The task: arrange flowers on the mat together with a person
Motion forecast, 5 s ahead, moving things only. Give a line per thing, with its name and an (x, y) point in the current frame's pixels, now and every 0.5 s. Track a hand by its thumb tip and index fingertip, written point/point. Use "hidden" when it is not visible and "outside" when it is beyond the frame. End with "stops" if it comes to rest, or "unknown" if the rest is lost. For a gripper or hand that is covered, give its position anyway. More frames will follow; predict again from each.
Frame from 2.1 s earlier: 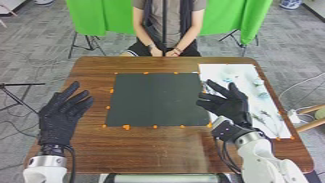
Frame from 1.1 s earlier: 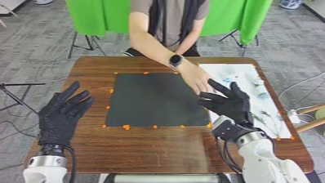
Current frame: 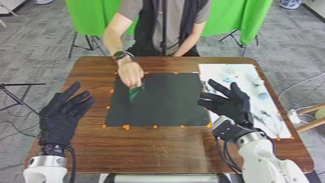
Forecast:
green leafy sprig: (136, 91) (132, 101) (129, 110) stops
branched sprig with buds: (268, 121) (268, 121) (268, 121) (268, 121) hidden hidden hidden (268, 121) (268, 121) (268, 121) (255, 108)
right robot hand: (234, 83)/(209, 80) (234, 83)/(209, 80) (234, 83)/(209, 80) (234, 83)/(209, 80) (253, 89)/(234, 75) (252, 96)/(241, 97) (265, 105)/(257, 108) (282, 115)/(274, 117) (278, 122)/(268, 125) (275, 121)/(268, 123) (258, 110)/(253, 110)
human hand on the left: (142, 77)/(138, 86) (144, 85)/(138, 95) (147, 93)/(138, 104) (147, 41)/(146, 47) (161, 53)/(160, 57) stops
human hand on the right: outside outside outside (170, 55)/(168, 58) (166, 53)/(166, 57) (166, 53)/(166, 57) outside outside outside outside (156, 45)/(158, 51)

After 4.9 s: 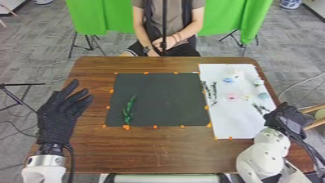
branched sprig with buds: (267, 114) (205, 83) (171, 94) (149, 108) (145, 118) (147, 118) stops
dark green forked sprig: (209, 93) (209, 93) (209, 93) (209, 93) (209, 93) (209, 93) hidden hidden hidden (204, 96) (191, 106)
left robot hand: (55, 92)/(77, 80) (54, 90)/(75, 78) (56, 86)/(78, 75) (58, 83)/(80, 72) (59, 82)/(81, 71) (58, 87)/(81, 76) (54, 95)/(76, 83) stops
right robot hand: (270, 116)/(264, 117) (213, 85)/(207, 84) (179, 95)/(174, 93) (157, 107)/(150, 104) (151, 111)/(141, 107) (159, 93)/(146, 93) (185, 72)/(172, 69) (206, 76)/(190, 72) (227, 79)/(209, 74) (239, 81)/(219, 76) (238, 81)/(218, 76)
human hand on the left: (159, 54)/(158, 58) (159, 54)/(158, 58) (159, 54)/(158, 58) (159, 54)/(158, 58) (159, 54)/(158, 58) (159, 54)/(158, 58) (163, 57)/(162, 60) (183, 68)/(180, 73) (202, 79)/(199, 85) (207, 90)/(204, 96) (189, 99)/(189, 105)
human hand on the right: (153, 42)/(156, 49) (166, 54)/(166, 58) (166, 54)/(166, 58) (166, 54)/(166, 58) (166, 54)/(166, 58) (166, 54)/(166, 58) (166, 54)/(166, 58) outside outside outside outside

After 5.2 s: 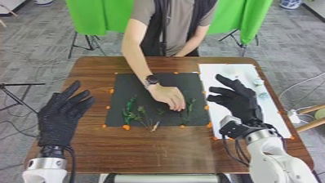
pink flower: hidden hidden hidden hidden hidden hidden (155, 79) (120, 88) (111, 99) (115, 104) (117, 107)
left robot hand: (56, 94)/(78, 82) (57, 94)/(79, 82) (57, 94)/(79, 83) (57, 94)/(79, 83) (57, 94)/(80, 83) (57, 90)/(80, 79) (57, 86)/(80, 74) (57, 78)/(83, 63) (56, 72)/(83, 56) (56, 72)/(83, 56) (55, 77)/(81, 62)
right robot hand: (237, 81)/(217, 76) (236, 82)/(217, 79) (241, 90)/(225, 84) (232, 86)/(221, 93) (230, 95)/(222, 97) (200, 88)/(194, 89) (171, 81)/(166, 82) (124, 86)/(120, 88) (115, 95)/(110, 98) (118, 95)/(111, 99) (123, 89)/(113, 91)
human hand on the left: (181, 103)/(183, 108) (177, 105)/(179, 111) (154, 40)/(151, 46) (159, 53)/(158, 57) (158, 54)/(156, 58) stops

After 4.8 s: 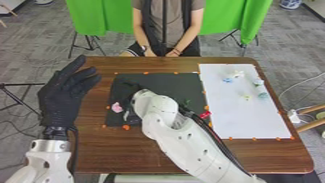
small cream flower: (247, 97) (247, 97) hidden hidden hidden hidden (137, 89) (133, 91) stops
left robot hand: (57, 72)/(84, 56) (52, 84)/(76, 69) (53, 93)/(72, 77) (57, 96)/(74, 82) (59, 97)/(76, 84) (59, 98)/(77, 85) (60, 98)/(79, 86) (61, 98)/(79, 86) (62, 97)/(81, 85) (64, 97)/(83, 85) (66, 97)/(84, 85)
right robot hand: (120, 95)/(111, 99) (127, 81)/(115, 79) (222, 65)/(204, 59) (233, 82)/(214, 77) (236, 86)/(217, 81) (237, 88)/(218, 81) (236, 88)/(218, 82) (235, 88)/(217, 83) (250, 90)/(233, 84) (263, 93)/(251, 86) (266, 94)/(257, 89)
human hand on the left: (157, 54)/(155, 58) (157, 54)/(155, 58) (157, 54)/(155, 58) (151, 43)/(149, 47) (184, 57)/(184, 64) (228, 79)/(230, 87) (160, 80)/(157, 90) (148, 48)/(146, 55) (156, 48)/(155, 53) (161, 54)/(159, 58) (161, 54)/(159, 58)

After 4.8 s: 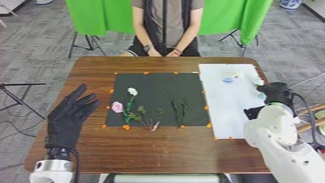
pale teal flower: (263, 96) (261, 95) (258, 95) (255, 95) (216, 93) (177, 91) (144, 91) (136, 101) (132, 104) stops
left robot hand: (66, 97)/(84, 85) (66, 97)/(85, 84) (66, 96)/(85, 83) (67, 96)/(85, 82) (68, 92)/(88, 78) (69, 89)/(91, 74) (70, 86)/(94, 70) (70, 84)/(94, 69) (70, 84)/(94, 69) (70, 84)/(94, 69) (68, 86)/(91, 71)
right robot hand: (267, 94)/(258, 88) (265, 93)/(256, 91) (262, 92)/(255, 93) (259, 91)/(253, 95) (221, 90)/(216, 93) (183, 88)/(178, 92) (151, 88)/(146, 92) (142, 97)/(136, 102) (138, 100)/(132, 106) (138, 100)/(131, 107) (151, 89)/(142, 94)

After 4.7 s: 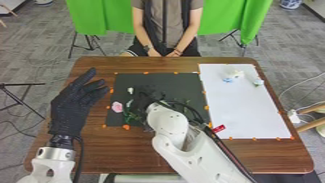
small blue flower: (228, 80) hidden hidden hidden hidden (228, 80) hidden (155, 103) stops
left robot hand: (70, 84)/(94, 69) (67, 87)/(90, 72) (64, 90)/(86, 75) (62, 92)/(82, 78) (63, 95)/(82, 79) (64, 96)/(81, 80) (60, 96)/(78, 80) (61, 96)/(78, 80) (61, 97)/(79, 81) (63, 96)/(80, 81) (64, 95)/(82, 79)
right robot hand: (138, 100)/(131, 107) (161, 81)/(150, 85) (184, 63)/(170, 63) (217, 62)/(200, 58) (238, 81)/(218, 74) (235, 82)/(215, 74) (237, 80)/(217, 72) (240, 81)/(221, 73) (249, 83)/(231, 76) (259, 81)/(246, 79) (267, 78)/(259, 78)
human hand on the left: (161, 54)/(159, 58) (161, 54)/(159, 58) (161, 54)/(159, 58) (161, 54)/(159, 58) (161, 49)/(161, 54) (175, 47)/(176, 54) (214, 78)/(213, 87) (159, 87)/(155, 96) (160, 63)/(157, 68) (160, 54)/(158, 58) (160, 54)/(158, 58)

